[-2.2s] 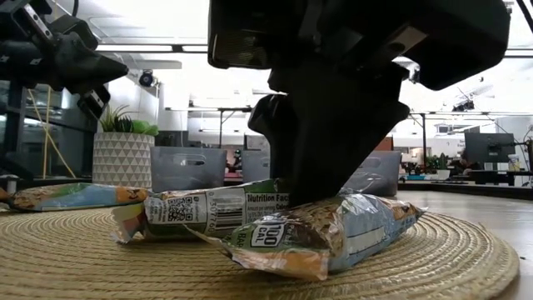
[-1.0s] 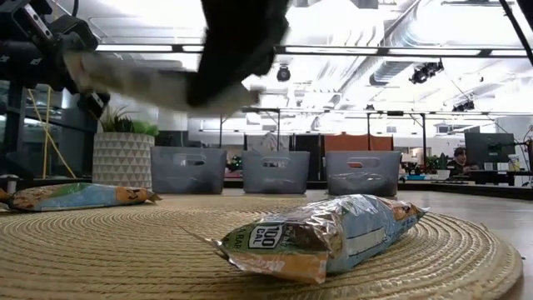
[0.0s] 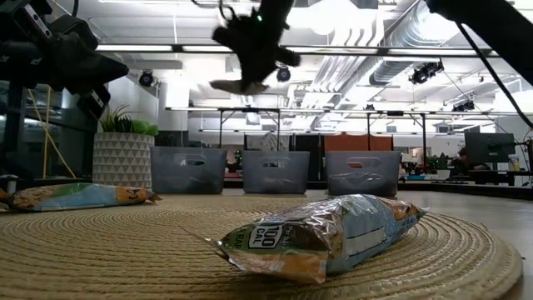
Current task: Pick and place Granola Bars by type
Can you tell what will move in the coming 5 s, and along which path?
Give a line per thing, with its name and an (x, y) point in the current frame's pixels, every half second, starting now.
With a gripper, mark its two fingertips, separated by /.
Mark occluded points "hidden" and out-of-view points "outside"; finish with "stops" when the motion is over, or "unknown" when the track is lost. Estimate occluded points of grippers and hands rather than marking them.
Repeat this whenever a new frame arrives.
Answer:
green granola bar: (238, 87) (260, 126) (277, 158) hidden hidden hidden hidden hidden hidden hidden hidden
robot's right gripper: (242, 90)/(246, 91) (283, 114)/(287, 115) (275, 161)/(279, 161) (279, 163)/(287, 164) (270, 123)/(273, 129) (277, 78)/(275, 86) (261, 60)/(254, 68) (225, 40)/(222, 44) outside outside outside

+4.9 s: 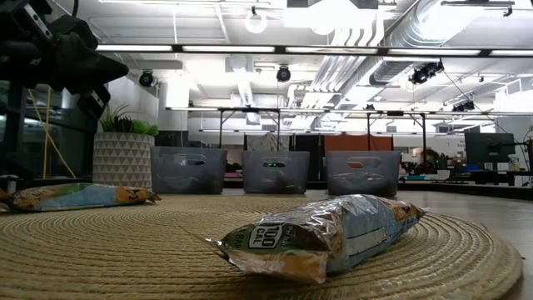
robot's right gripper: outside outside/(242, 6) (299, 83)/(252, 89) (320, 131)/(264, 130) (334, 198)/(273, 185) (348, 198)/(279, 188) (338, 253)/(267, 229) (328, 252)/(260, 228) outside/(289, 292) outside/(281, 296) outside

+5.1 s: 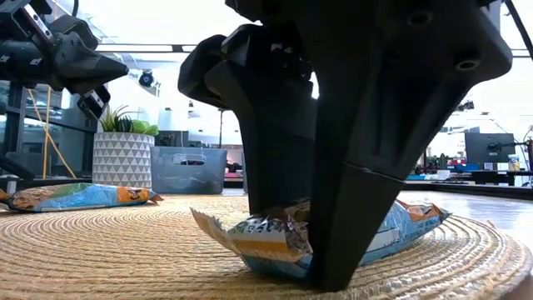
blue granola bar: (325, 238) (306, 196) (190, 103) hidden hidden hidden (257, 27) (265, 93) (269, 145) (276, 157) (275, 168)
robot's right gripper: outside/(290, 293) (280, 229)/(255, 217) (130, 104)/(137, 112) outside outside outside outside (251, 87)/(258, 88) (251, 149)/(258, 150) (264, 155)/(271, 155) (261, 155)/(270, 155)

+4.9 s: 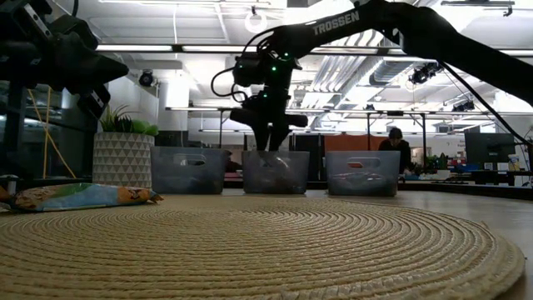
robot's left gripper: (126, 69)/(126, 69) (126, 69)/(126, 69) (126, 69)/(126, 69) (126, 69)/(126, 69) (126, 69)/(126, 69) (126, 69)/(126, 69) (126, 69)/(126, 69) (126, 69)/(126, 69) (126, 69)/(126, 69) (130, 70)/(130, 70) (141, 73)/(141, 72)
robot's right gripper: (262, 155)/(270, 155) (258, 147)/(268, 148) (221, 70)/(230, 77) outside outside outside outside outside outside outside (418, 40)/(418, 40)

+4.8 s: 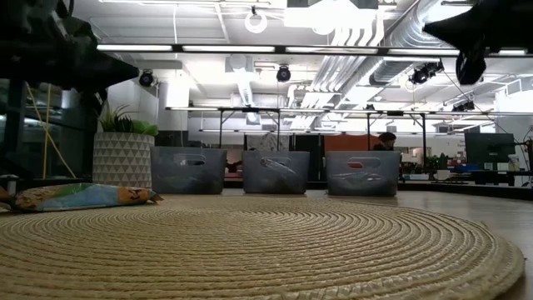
robot's left gripper: (137, 70)/(137, 70) (142, 78)/(142, 78) (142, 80)/(142, 80) (141, 79)/(141, 79) (122, 76)/(122, 76) (124, 100)/(124, 100) (99, 94)/(99, 94) (60, 113)/(68, 107) (87, 129)/(106, 114) (90, 189)/(116, 186) (83, 210)/(110, 210)
robot's right gripper: (424, 23)/(424, 23) (412, 55)/(412, 55) (412, 78)/(412, 78) (420, 99)/(420, 99) (414, 102)/(414, 102) stops

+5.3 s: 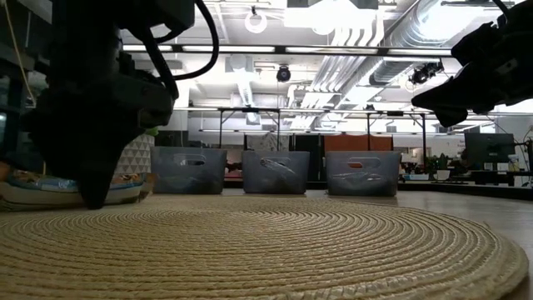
blue granola bar: (72, 191) (68, 189) (127, 120) (231, 32) (264, 60) (270, 104) (270, 155) (273, 166) stops
robot's left gripper: (82, 210)/(101, 211) (78, 210)/(86, 211) (143, 134)/(151, 133) (244, 17)/(250, 18) (270, 61)/(275, 61) (275, 100)/(279, 97) (269, 149)/(275, 148) (267, 147)/(274, 145) (269, 144)/(284, 139) (314, 101)/(322, 94) (350, 12)/(350, 11)

